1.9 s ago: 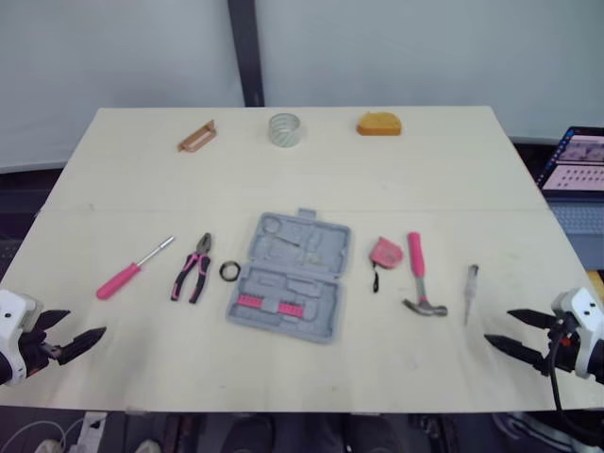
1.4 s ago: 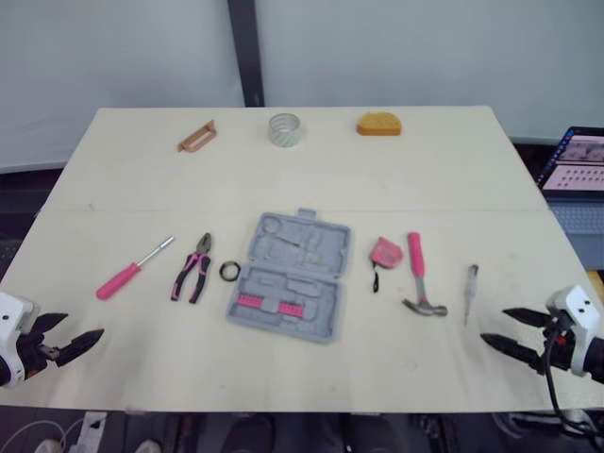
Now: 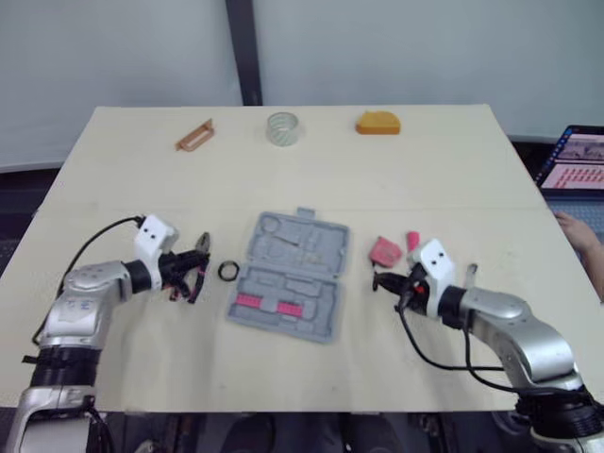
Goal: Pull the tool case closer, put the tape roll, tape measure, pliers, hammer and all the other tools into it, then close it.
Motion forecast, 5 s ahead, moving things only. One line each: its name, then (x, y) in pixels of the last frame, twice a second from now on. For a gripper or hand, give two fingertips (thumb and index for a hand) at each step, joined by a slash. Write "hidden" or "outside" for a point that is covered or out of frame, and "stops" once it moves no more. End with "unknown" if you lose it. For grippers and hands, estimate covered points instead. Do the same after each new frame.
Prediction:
grey plastic tool case: (290, 277) (286, 276) (283, 276) (283, 276) (283, 276) (284, 276) (290, 283) (294, 301) (296, 317) (295, 331) (294, 345)
left gripper: (208, 253)/(210, 257) (227, 251)/(230, 255) (241, 249)/(244, 252) (235, 247)/(238, 249) (238, 253)/(241, 256) (241, 259)/(244, 262) (246, 268)/(248, 271) (247, 292)/(250, 294) (246, 309)/(249, 312) (244, 323)/(247, 326) (241, 336)/(244, 338)
right gripper: (376, 275)/(374, 278) (367, 277)/(365, 281) (360, 280)/(358, 283) (359, 281)/(357, 284) (357, 281)/(355, 284) (352, 281)/(350, 284) (342, 282)/(340, 285) (342, 295)/(340, 298) (343, 307)/(341, 310) (343, 319)/(341, 321) (342, 331)/(340, 334)

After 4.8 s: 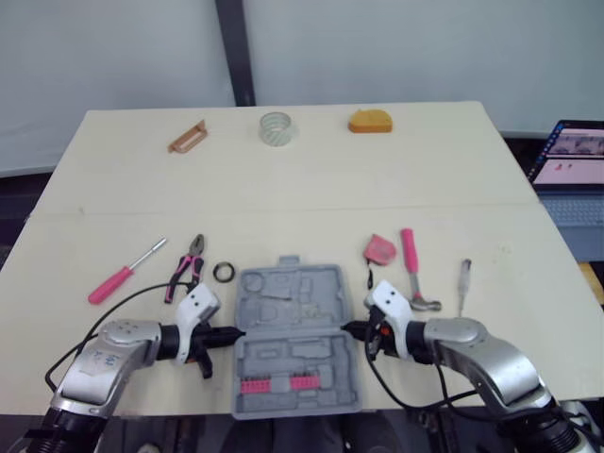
grey plastic tool case: (294, 340) (293, 349) (293, 354) (293, 359) stops
left gripper: (243, 331)/(245, 334) (241, 340)/(243, 343) (241, 344)/(243, 347) (241, 349)/(243, 352) (241, 353)/(243, 356) (241, 348)/(243, 351) (225, 347)/(227, 350) (100, 301)/(137, 310) (133, 277)/(164, 299) (187, 267)/(207, 300) (183, 257)/(204, 285)
right gripper: (343, 326)/(341, 328) (342, 336)/(340, 339) (343, 342)/(341, 345) (343, 347)/(341, 350) (343, 349)/(342, 352) (352, 348)/(350, 351) (371, 344)/(369, 346) (488, 293)/(464, 310) (444, 256)/(428, 287) (367, 250)/(361, 297) (376, 253)/(367, 294)
human hand: outside outside outside outside outside outside (565, 238)/(560, 227) (556, 223)/(551, 212) outside outside outside

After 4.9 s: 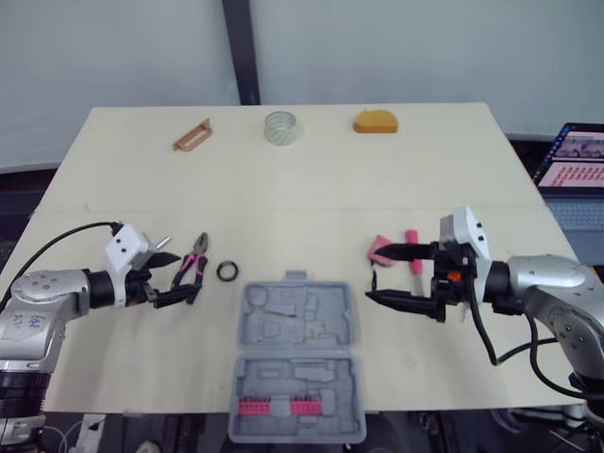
left gripper: (182, 258)/(203, 286) (185, 256)/(207, 283) (180, 259)/(200, 290) (180, 262)/(198, 294) (200, 263)/(214, 288) (216, 265)/(226, 287) (224, 269)/(231, 291) (224, 269)/(229, 287) (228, 271)/(232, 288) stops
right gripper: (373, 251)/(364, 293) (387, 259)/(377, 295) (389, 258)/(381, 297) (388, 257)/(381, 300) (376, 258)/(368, 302) (366, 259)/(357, 305) (362, 261)/(351, 307) (363, 266)/(350, 311) (363, 269)/(350, 314) stops

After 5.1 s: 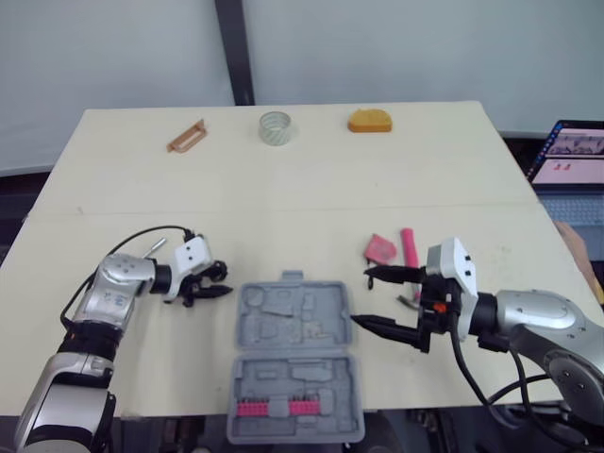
black tape roll: (216, 271) (220, 271) (223, 271) (225, 273) (226, 272) (229, 269) (248, 270) (254, 283) (255, 289) (254, 294) (255, 295)
left gripper: (227, 273)/(234, 289) (229, 270)/(235, 286) (230, 269)/(235, 282) (230, 272)/(234, 278) (231, 273)/(235, 278) (233, 271)/(237, 276) (250, 272)/(253, 278) (257, 286)/(260, 291) (258, 290)/(261, 296) (258, 295)/(261, 301) (258, 297)/(261, 303)
right gripper: (362, 272)/(349, 316) (361, 273)/(348, 317) (361, 274)/(347, 318) (361, 273)/(347, 317) (361, 271)/(346, 316) (360, 270)/(346, 314) (361, 254)/(349, 306) stops
human hand: (561, 233)/(555, 223) (562, 229)/(563, 221) (563, 226)/(569, 220) outside outside outside outside outside outside outside outside

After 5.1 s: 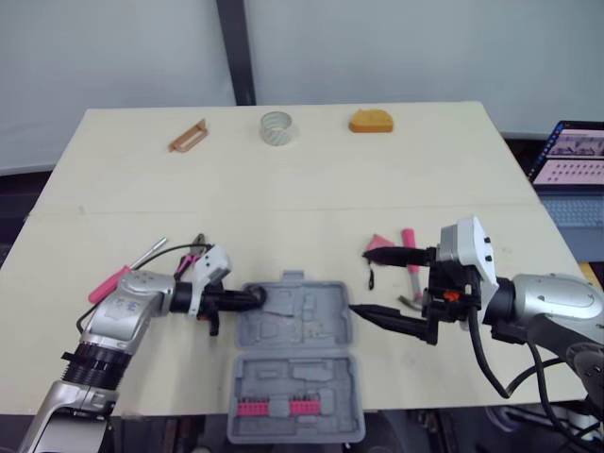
left gripper: (259, 297)/(261, 303) (259, 297)/(261, 303) (257, 296)/(261, 306) (257, 270)/(263, 283) (258, 267)/(263, 280) (258, 274)/(264, 286) (260, 284)/(265, 299) (261, 288)/(265, 303) (260, 289)/(263, 305) (238, 282)/(248, 297) (132, 267)/(162, 285)
right gripper: (361, 254)/(348, 306) (361, 254)/(347, 306) (360, 253)/(347, 304) (360, 253)/(346, 304) (360, 250)/(347, 301) (361, 248)/(347, 299) (361, 248)/(347, 300) (361, 248)/(347, 300) (361, 248)/(347, 300) (381, 250)/(366, 296) (469, 266)/(448, 293)

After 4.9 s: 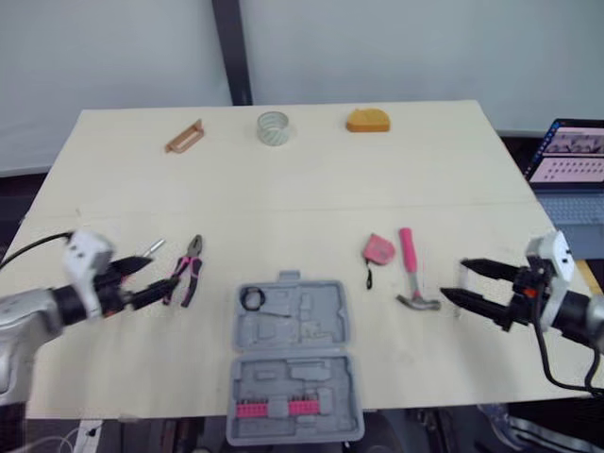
pink tape measure: (379, 250) (379, 250) (379, 250) (379, 250) (379, 250) (379, 250) (377, 248) (376, 247) (372, 264) (372, 297) (381, 333)
left gripper: (154, 259)/(181, 279) (47, 299)/(87, 310) (78, 287)/(115, 301) (211, 252)/(237, 283) (274, 250)/(288, 292) (277, 250)/(291, 292) (279, 251)/(294, 292) (279, 251)/(295, 292) (282, 260)/(293, 302) (282, 272)/(292, 316) (282, 290)/(286, 338)
right gripper: (460, 261)/(440, 290) (506, 283)/(481, 305) (486, 260)/(458, 280) (422, 251)/(393, 268) (382, 263)/(361, 281) (369, 258)/(360, 276) (364, 256)/(361, 280) (362, 257)/(360, 283) (375, 286)/(373, 310) (377, 328)/(384, 352) (393, 366)/(406, 386)

